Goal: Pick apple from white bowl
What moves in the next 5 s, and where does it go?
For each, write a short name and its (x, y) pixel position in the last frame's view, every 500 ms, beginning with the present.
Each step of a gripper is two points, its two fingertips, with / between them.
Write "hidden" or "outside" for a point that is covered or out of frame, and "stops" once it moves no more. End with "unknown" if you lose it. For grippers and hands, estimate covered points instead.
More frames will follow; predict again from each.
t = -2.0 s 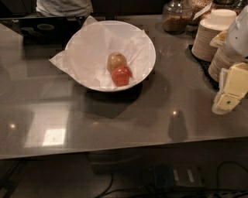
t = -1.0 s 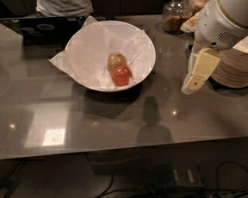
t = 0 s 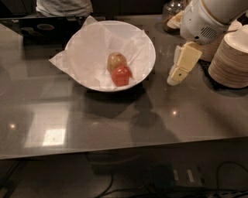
brownish-green apple: (117, 63) (117, 63) (117, 63) (117, 63) (117, 63) (117, 63) (117, 63) (117, 63) (116, 63) (114, 63) (109, 63)
robot gripper: (171, 82)/(169, 24) (155, 73)/(159, 21) (143, 64)/(148, 22) (136, 64)/(140, 25) (130, 64)/(132, 32) (126, 71)/(127, 40) (122, 77)/(121, 48) (121, 82)/(121, 55) (121, 84)/(121, 59) (122, 85)/(121, 62) (122, 84)/(119, 65)

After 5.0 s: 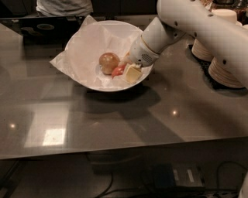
red apple: (121, 75) (121, 75) (121, 73) (122, 71) (122, 69) (125, 62) (126, 56) (118, 67) (105, 78) (103, 79) (102, 79)
robot gripper: (122, 84)/(119, 65) (121, 85)/(118, 66) (120, 83)/(119, 64) (121, 81)/(119, 63) (121, 79)/(120, 61) (121, 73)/(120, 53) (122, 68)/(120, 48) (125, 55)/(122, 44) (125, 43)/(122, 39) (125, 39)/(121, 35) (125, 40)/(122, 36)

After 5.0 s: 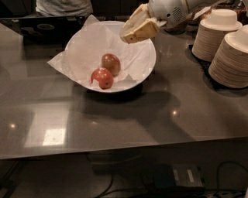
robot gripper: (125, 40)/(122, 36) (122, 43)/(118, 36) (118, 46)/(114, 37) (115, 50)/(111, 39) (113, 55)/(110, 48) (111, 60)/(109, 56) (113, 70)/(107, 54) (112, 69)/(106, 54) (110, 68)/(105, 59) (111, 73)/(104, 60) (111, 76)/(103, 62)

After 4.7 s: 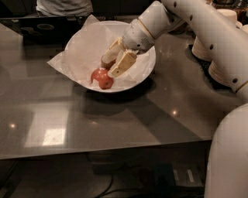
robot gripper: (111, 75)/(103, 61) (110, 77)/(103, 63) (110, 80)/(102, 65) (108, 81)/(100, 65) (105, 82)/(97, 65) (105, 85)/(97, 67) (106, 86)/(98, 67) (104, 87)/(96, 69) stops

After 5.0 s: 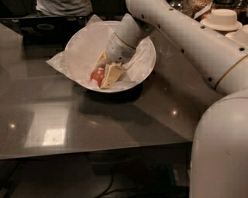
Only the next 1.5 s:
red apple: (101, 78) (106, 75) (111, 66) (117, 55)
robot gripper: (103, 87)/(95, 70) (108, 83)/(100, 66) (114, 75)/(106, 56) (121, 64)/(113, 44)

